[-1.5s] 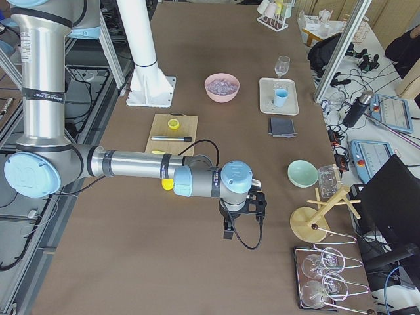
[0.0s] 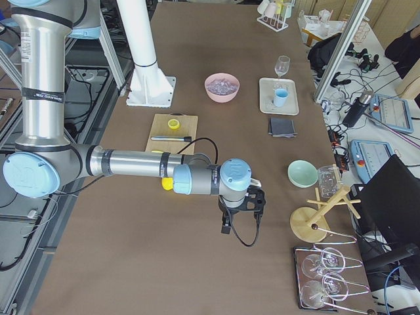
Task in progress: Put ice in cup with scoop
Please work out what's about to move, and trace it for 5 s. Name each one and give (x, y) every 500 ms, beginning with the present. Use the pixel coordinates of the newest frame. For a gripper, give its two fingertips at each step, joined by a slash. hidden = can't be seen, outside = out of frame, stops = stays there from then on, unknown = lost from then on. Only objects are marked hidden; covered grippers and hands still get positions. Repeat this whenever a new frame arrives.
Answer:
metal scoop: (243, 186) (243, 186) (243, 186) (243, 186) (243, 186) (243, 186) (243, 186) (243, 186) (243, 173) (243, 157) (242, 140)
robot's left gripper: outside/(236, 1) outside/(236, 1) (240, 2)/(239, 8) (241, 10)/(238, 15) (241, 14)/(236, 18) (240, 23)/(232, 26) (230, 41)/(219, 42) (232, 51)/(219, 51) (240, 62)/(227, 61) (240, 69)/(227, 68) (233, 76)/(220, 74)
robot's right gripper: (229, 206)/(225, 229) (230, 188)/(226, 209) (231, 179)/(226, 198) (225, 173)/(220, 192) (222, 176)/(220, 194) (220, 178)/(220, 195) (222, 183)/(222, 192) (222, 184)/(222, 188) (223, 173)/(224, 177) (231, 166)/(234, 168) (235, 152)/(239, 153)

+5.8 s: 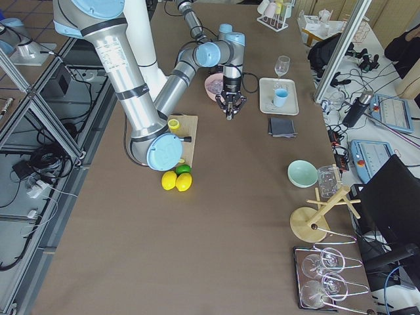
metal scoop: (231, 104) (230, 95) (229, 86) (225, 84) (223, 85) (223, 87) stops
robot's right gripper: (227, 118)/(232, 118) (227, 105)/(232, 106) (227, 92)/(231, 92) (223, 91)/(227, 91) (221, 94)/(225, 94) (223, 96)/(227, 96) (226, 95)/(230, 95) (225, 95)/(229, 95) (224, 96)/(228, 96) (225, 97)/(228, 97) (224, 101)/(228, 101)

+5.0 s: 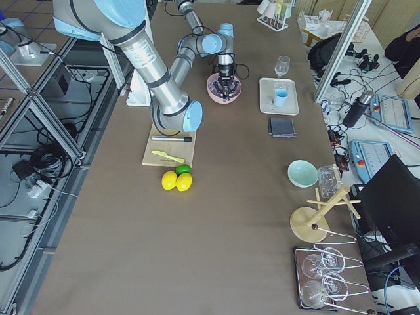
metal scoop: (225, 89) (225, 90) (225, 90) (224, 90) (224, 89) (228, 88) (236, 88) (248, 95) (259, 99) (263, 97) (268, 94)
robot's left gripper: (231, 83)/(218, 82) (232, 84)/(218, 83) (232, 84)/(218, 84) (229, 86)/(216, 85) (228, 86)/(215, 85) (228, 86)/(214, 86) (229, 85)/(216, 84) (233, 78)/(220, 77) (240, 68)/(227, 68) (245, 53)/(234, 56) (251, 38)/(243, 45)
robot's right gripper: (224, 101)/(228, 101) (224, 102)/(227, 103) (221, 101)/(224, 101) (221, 99)/(224, 99) (220, 97)/(223, 98) (217, 96)/(221, 97) (225, 100)/(229, 101) (235, 108)/(238, 109) (244, 110)/(247, 112) (253, 102)/(256, 104) (256, 96)/(259, 98)

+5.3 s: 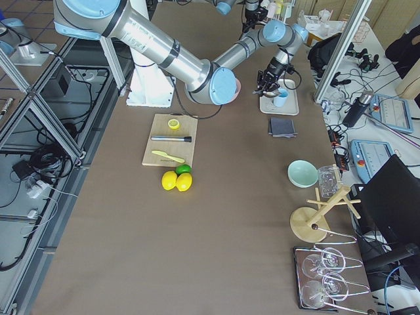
metal scoop: (270, 93) (272, 92) (273, 91) (275, 91) (277, 92) (276, 97) (266, 110) (257, 126) (252, 151) (247, 177) (243, 184)
robot's left gripper: (252, 27)/(246, 34) (244, 9)/(241, 16) outside/(236, 1) stops
robot's right gripper: (257, 94)/(259, 96) (259, 92)/(262, 94) (260, 92)/(263, 94) (261, 91)/(264, 94) (262, 91)/(265, 93) (266, 98)/(269, 100) (249, 118)/(252, 121) (227, 142)/(228, 146) (223, 171)/(223, 175) (223, 181)/(223, 185) (220, 183)/(219, 187)

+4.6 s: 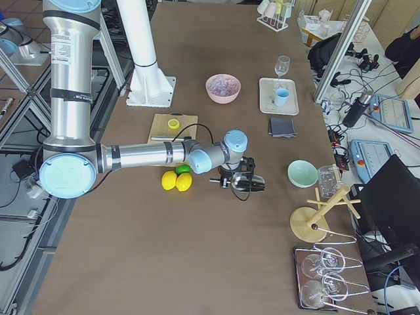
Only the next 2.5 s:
robot's right gripper: (222, 181)/(222, 185) (219, 184)/(219, 187) (220, 179)/(219, 191) (229, 168)/(228, 186) (241, 172)/(240, 194) (230, 196)/(233, 221)

